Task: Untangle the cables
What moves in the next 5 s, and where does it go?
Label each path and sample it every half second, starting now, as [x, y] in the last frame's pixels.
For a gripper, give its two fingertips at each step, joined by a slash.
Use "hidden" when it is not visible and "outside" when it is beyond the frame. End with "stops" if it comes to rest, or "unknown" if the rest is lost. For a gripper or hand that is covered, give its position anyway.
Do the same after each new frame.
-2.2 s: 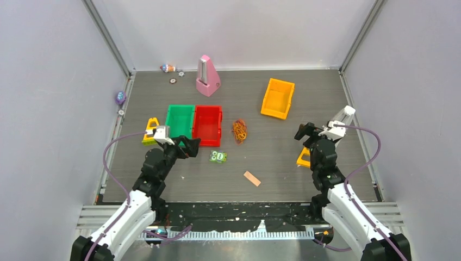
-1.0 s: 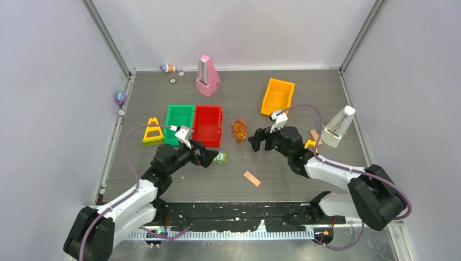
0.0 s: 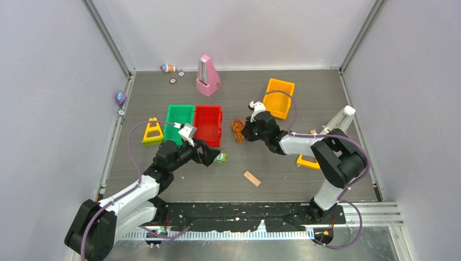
tangled multicoloured cable bundle: [238, 130] [240, 130] [241, 130] [241, 131] [238, 134] [236, 137] [239, 143] [239, 144] [231, 135] [233, 141] [237, 140]
yellow cable: [238, 131] [240, 130] [241, 131] [241, 132] [238, 134] [236, 138] [239, 145] [239, 146] [231, 137] [233, 143] [237, 141]
robot's left gripper: [205, 142]/[220, 150] [211, 143]/[225, 152] [215, 135]/[229, 144] [217, 126]/[229, 131] [228, 128]/[234, 135] [232, 133]/[232, 133] [237, 140]/[238, 140] [237, 140]/[237, 140] [221, 130]/[222, 130] [230, 135]/[230, 136] [225, 133]/[226, 133]
robot's right gripper: [242, 132]/[243, 132] [245, 132]/[246, 132] [246, 134]/[247, 133] [247, 136]/[248, 135] [242, 141]/[243, 140] [238, 143]/[247, 132] [246, 138]/[257, 127] [245, 136]/[246, 136] [262, 127]/[267, 125] [237, 143]/[245, 133] [237, 135]/[238, 134]

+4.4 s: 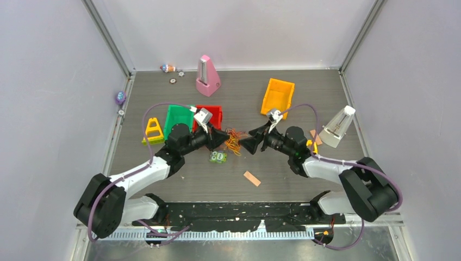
tangled multicoloured cable bundle: [233, 141] [236, 140] [240, 138] [244, 137] [237, 145] [232, 140] [231, 142] [232, 148] [232, 148] [230, 142] [228, 147]
yellow cable: [233, 143] [237, 141] [241, 139] [245, 137] [237, 146] [230, 141] [228, 143] [229, 148] [230, 146] [228, 137] [228, 146]
robot's left gripper: [229, 135]/[229, 135] [227, 134]/[227, 134] [209, 139]/[209, 139] [213, 138]/[226, 148] [224, 144]/[233, 152] [222, 140]/[222, 140] [214, 138]/[215, 139] [222, 147]/[222, 147] [223, 145]/[224, 146] [207, 136]/[208, 136] [217, 145]/[218, 145]
robot's right gripper: [239, 141]/[248, 132] [236, 137]/[236, 137] [277, 127]/[278, 127] [251, 130]/[252, 130] [238, 141]/[238, 141] [253, 131]/[254, 131] [275, 128]/[279, 130] [241, 139]/[254, 131] [229, 142]/[230, 140] [269, 126]/[269, 126] [240, 141]/[255, 131]

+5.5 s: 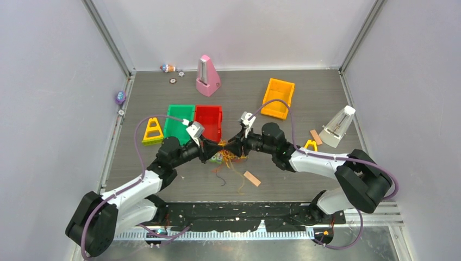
tangled multicoloured cable bundle: [230, 153] [227, 148] [226, 150] [227, 153] [233, 146] [233, 145] [247, 137] [268, 133] [254, 136] [235, 143] [240, 144]
yellow cable: [230, 155] [228, 147] [227, 148] [228, 151] [233, 143] [233, 142] [247, 133] [268, 129] [253, 132] [235, 139] [240, 140]
robot's left gripper: [222, 146]/[222, 146] [214, 140]/[214, 140] [215, 141]/[216, 142] [219, 141]/[225, 148] [216, 139]/[224, 147] [222, 143]/[226, 148] [217, 135]/[217, 135] [198, 137]/[198, 137] [211, 138]/[223, 147] [216, 138]/[227, 149] [221, 142]/[222, 142]
robot's right gripper: [225, 146]/[229, 141] [246, 133]/[247, 132] [231, 145]/[245, 132] [226, 147]/[227, 146] [234, 138]/[235, 137] [233, 138]/[234, 138] [259, 130]/[260, 129] [286, 131]/[287, 131] [255, 131]/[256, 130] [235, 140]/[236, 140] [242, 134]/[242, 134]

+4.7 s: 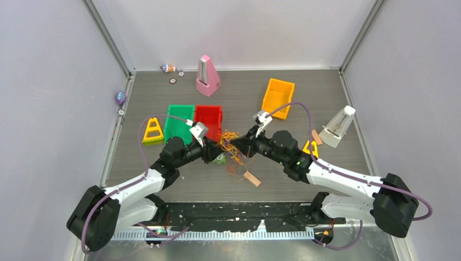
tangled multicoloured cable bundle: [230, 146] [250, 142] [258, 140] [247, 142] [232, 148] [225, 146] [228, 149] [224, 145] [211, 148] stops
yellow cable: [230, 143] [250, 138] [258, 136] [247, 139] [232, 145] [227, 141] [232, 146] [227, 140] [225, 139] [225, 138] [221, 142]
robot's left gripper: [223, 145]/[225, 147] [216, 136]/[216, 137] [199, 138]/[199, 138] [212, 140]/[225, 152] [223, 145]/[229, 155] [222, 143]/[223, 143] [229, 150]/[229, 150] [217, 141]/[217, 141] [195, 138]/[196, 139] stops
robot's right gripper: [231, 141]/[232, 141] [259, 132]/[260, 132] [283, 132]/[284, 133] [254, 130]/[255, 130] [233, 141]/[234, 140] [235, 148]/[250, 138] [233, 159]/[245, 148] [254, 137]/[255, 137] [301, 133]/[302, 134] [292, 129]/[312, 136] [266, 136]/[286, 133]

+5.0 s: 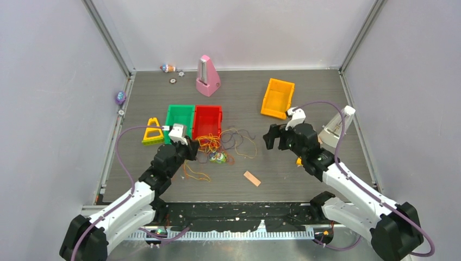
tangled multicoloured cable bundle: [215, 147] [214, 148] [214, 148] [217, 144] [236, 145] [251, 145] [248, 144] [248, 146] [245, 147] stops
yellow cable: [221, 143] [219, 144] [218, 144] [218, 133] [237, 117] [251, 105] [248, 106] [252, 103] [278, 71] [284, 70] [275, 83]
robot's left gripper: [198, 140]/[199, 141] [199, 141]/[200, 141] [202, 140]/[202, 140] [206, 140]/[206, 140] [208, 140]/[216, 143] [207, 137]/[221, 146] [225, 127]/[238, 141] [247, 122]/[247, 123] [232, 143]/[232, 143] [231, 145]/[231, 145] [217, 144]/[228, 148]
robot's right gripper: [264, 136]/[283, 133] [232, 142]/[246, 131] [227, 131]/[232, 126] [238, 110]/[239, 110] [256, 83]/[256, 82] [260, 72]/[260, 72] [256, 76]/[257, 76] [257, 75]/[258, 75] [310, 34]/[311, 34] [313, 27]/[314, 27] [284, 45]/[284, 44]

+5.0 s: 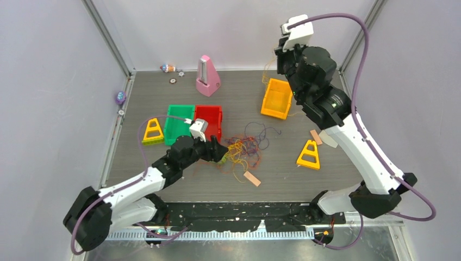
yellow cable: [274, 84] [237, 97] [210, 109] [195, 119] [201, 122] [208, 125] stops
robot's left gripper: [215, 144]/[227, 148] [179, 140]/[199, 139] [165, 144]/[186, 140] [161, 145]/[182, 141] [161, 145]/[181, 140] [165, 144]/[185, 140] [172, 145]/[191, 142] [175, 145]/[193, 141] [175, 141]/[194, 137] [196, 142]/[213, 144] [210, 134]/[227, 142]
robot's right gripper: [280, 46]/[281, 45] [236, 61]/[236, 61] [199, 72]/[200, 72] [183, 86]/[183, 86] [201, 89]/[201, 89] [216, 110]/[216, 110] [208, 115]/[208, 115] [210, 118]/[213, 114] [209, 105]/[220, 96] [248, 121]/[266, 113] [252, 132]/[270, 127]

